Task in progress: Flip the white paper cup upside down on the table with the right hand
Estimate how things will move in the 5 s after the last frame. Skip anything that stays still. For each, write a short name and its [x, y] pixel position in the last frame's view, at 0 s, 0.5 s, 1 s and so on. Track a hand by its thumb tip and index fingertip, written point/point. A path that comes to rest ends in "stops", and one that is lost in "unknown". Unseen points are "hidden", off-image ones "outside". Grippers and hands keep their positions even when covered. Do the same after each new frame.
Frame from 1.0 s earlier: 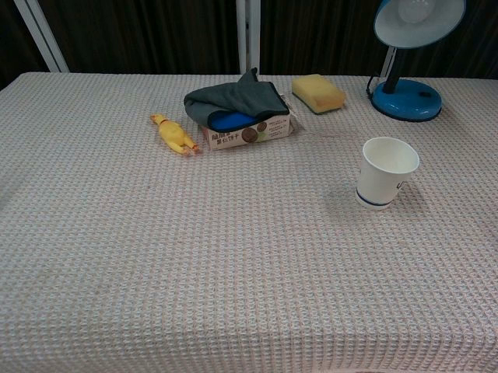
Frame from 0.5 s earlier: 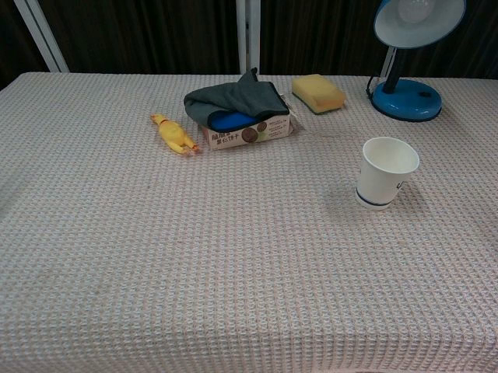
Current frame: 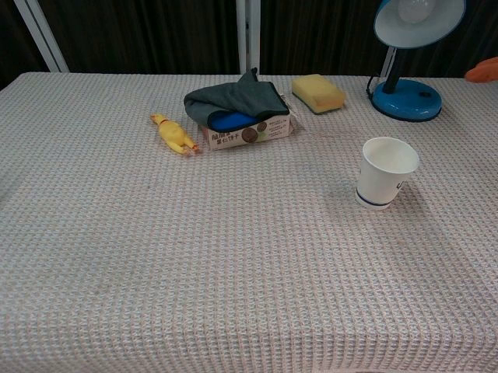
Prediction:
white paper cup: [385, 172] [385, 172] [385, 172] [387, 168] [388, 161] [383, 156] [386, 175] [389, 183] stops
right robot hand with orange fingertips: [496, 159]/[465, 76] [426, 180]/[363, 100] [406, 187]/[350, 125] [398, 181]/[360, 141] [397, 172]/[374, 138] [396, 167]/[383, 134] [402, 186]/[387, 115] [413, 189]/[382, 99] [403, 194]/[352, 117] [373, 211]/[327, 150] [376, 213]/[341, 170]

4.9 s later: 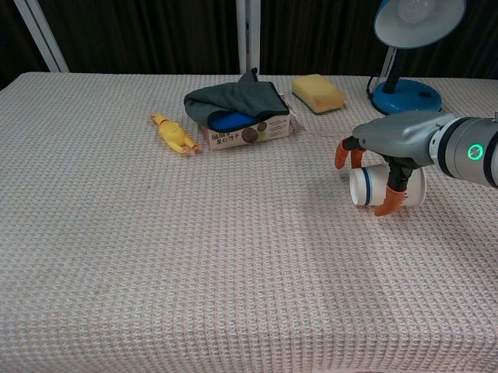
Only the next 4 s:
white paper cup: [390, 183] [388, 182] [372, 162] [368, 117] [377, 139] [374, 177] [378, 186] [383, 189] [383, 189]
right robot hand with orange fingertips: [375, 214]/[338, 168] [373, 204]/[347, 171] [353, 181]/[331, 144] [352, 124]/[346, 80] [373, 139]/[369, 101] [367, 181]/[360, 140] [381, 193]/[373, 139] [407, 197]/[398, 99] outside

